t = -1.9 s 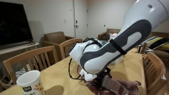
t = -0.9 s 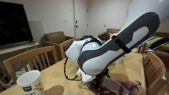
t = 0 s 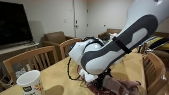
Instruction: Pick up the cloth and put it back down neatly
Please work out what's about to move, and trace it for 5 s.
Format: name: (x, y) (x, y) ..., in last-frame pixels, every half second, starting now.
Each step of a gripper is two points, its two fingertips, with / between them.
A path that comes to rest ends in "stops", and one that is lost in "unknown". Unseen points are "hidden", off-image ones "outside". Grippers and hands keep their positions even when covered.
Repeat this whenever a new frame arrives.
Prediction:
red and pink patterned cloth: (110, 84) (110, 84) (110, 84) (110, 85) (110, 85) (110, 85) (109, 85) (109, 85) (108, 84) (107, 82) (105, 80)
gripper: (105, 89)/(111, 78) (106, 87)/(112, 76) (107, 88)/(112, 77) (105, 91)/(111, 79) (105, 91)/(111, 79) (106, 90)/(112, 78) (107, 88)/(112, 77) (109, 85)/(112, 80) (110, 82)/(110, 82) (104, 74)/(105, 73) (97, 69)/(98, 69)

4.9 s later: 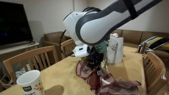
red and pink patterned cloth: (105, 80) (104, 81) (104, 82) (102, 83) (99, 82) (98, 82) (97, 83) stops
gripper: (100, 69)/(100, 68) (94, 71)/(95, 71) (94, 73)/(94, 72) (81, 74)/(82, 74) (72, 70)/(72, 70) (68, 74)/(71, 74) (65, 70)/(75, 70) (64, 71)/(73, 70) (67, 78)/(70, 78) (68, 78)/(69, 78) (68, 85)/(69, 85)

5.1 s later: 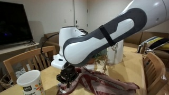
gripper: (68, 87)/(68, 87) (67, 87)/(67, 87) (68, 89)/(68, 89) (66, 89)/(66, 89) (65, 91)/(65, 91) (63, 91)/(63, 90) (62, 88)/(62, 88) (66, 85)/(66, 85) (66, 86)/(66, 86) (66, 89)/(66, 89) (65, 90)/(65, 90)

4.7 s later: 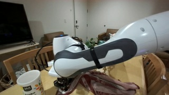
red and pink patterned cloth: (96, 83) (96, 83) (96, 83) (95, 83) (94, 84) stops
white panko canister: (31, 86) (31, 86) (31, 86) (31, 86) (31, 86) (31, 86) (31, 86) (30, 87) (28, 89) stops
gripper: (66, 90)/(66, 89) (65, 91)/(65, 90) (65, 91)/(65, 91) (61, 92)/(61, 92) (57, 92)/(57, 92) (57, 89)/(58, 89) (57, 90)/(58, 90) (56, 94)/(56, 94) outside (55, 94)/(56, 94) (48, 90)/(55, 86)

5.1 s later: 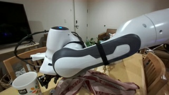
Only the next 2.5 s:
gripper: (47, 87)/(54, 83) (43, 74)/(58, 68) (53, 73)/(68, 65) (64, 67)/(79, 59) (73, 68)/(85, 62) (74, 71)/(85, 64)

